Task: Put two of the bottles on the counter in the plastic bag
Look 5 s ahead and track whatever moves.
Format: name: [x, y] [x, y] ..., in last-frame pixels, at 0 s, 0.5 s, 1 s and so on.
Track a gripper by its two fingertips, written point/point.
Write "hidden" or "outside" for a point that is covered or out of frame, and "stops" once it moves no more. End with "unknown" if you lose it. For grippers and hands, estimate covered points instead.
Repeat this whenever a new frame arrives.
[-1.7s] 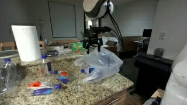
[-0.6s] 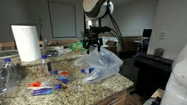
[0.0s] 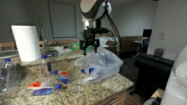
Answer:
clear water bottle with blue cap: [43, 88] [43, 88] [43, 88] [43, 88] [43, 88] [43, 88] [43, 88] [43, 88] [43, 89] [43, 88] [47, 82]
gripper: [95, 53]/[85, 55] [78, 59]/[67, 62] [64, 69]/[54, 76] [61, 75]/[55, 84] [61, 76]/[55, 85] [60, 83]/[53, 92] [57, 82]/[50, 91] [58, 83]/[53, 92] [61, 83]/[57, 90] [60, 85]/[59, 89] [61, 81]/[59, 85]

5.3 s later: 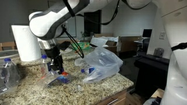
clear water bottle with blue cap: [50, 79] [73, 72] [76, 73] stops
gripper: [63, 71]/[61, 74] [69, 61]/[68, 63] [66, 65]/[66, 67] [63, 61]/[60, 65] [64, 59]/[60, 64] [64, 55]/[60, 60] [64, 55]/[60, 60] [71, 48]/[64, 52] [76, 52]/[64, 55] [82, 55]/[69, 57] [82, 60]/[69, 62]

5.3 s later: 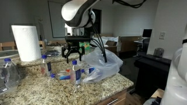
clear water bottle with blue cap: [76, 73] [75, 74] [74, 74] [70, 73] [74, 71] [79, 67] [82, 62] [90, 61] [97, 61] [101, 65] [102, 67]
gripper: [80, 61]/[68, 63] [77, 63]/[71, 64] [77, 63]/[72, 64] [69, 59]/[65, 61] [70, 64]/[67, 68] [71, 58]/[70, 61] [73, 57]/[73, 60] [80, 57]/[82, 60] [87, 58]/[89, 60] [93, 62]/[94, 64] [93, 63]/[94, 66]

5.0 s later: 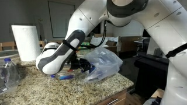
clear water bottle with blue cap: [102, 67] [102, 72] [100, 75] stops
gripper: [93, 63]/[94, 66] [91, 63]/[94, 68] [88, 60]/[91, 68] [79, 60]/[78, 68] [64, 67]/[58, 74] [51, 69]/[43, 76] [52, 72]/[45, 80] [55, 67]/[48, 74] [55, 55]/[48, 60] [50, 52]/[42, 57] [47, 53]/[40, 57]

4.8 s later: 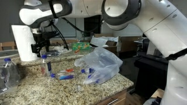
gripper: [48, 52]/[40, 57] [46, 54]/[41, 57] [47, 52]/[39, 56] [48, 52]/[40, 57] [52, 53]/[43, 58] [50, 52]/[40, 57] [50, 53]/[38, 56] [51, 53]/[38, 57] [52, 54]/[40, 58] [54, 54]/[42, 58] [56, 53]/[43, 57]

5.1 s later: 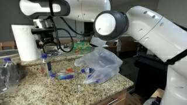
gripper: [58, 50]/[46, 53] [63, 40]/[51, 40] [72, 34]/[60, 34] [74, 31]/[63, 31] [72, 33]/[62, 34] [66, 48]/[55, 50] [61, 53]/[49, 56] [63, 61]/[51, 65] [60, 68]/[47, 72] [60, 72]/[48, 77] [59, 70]/[48, 76]

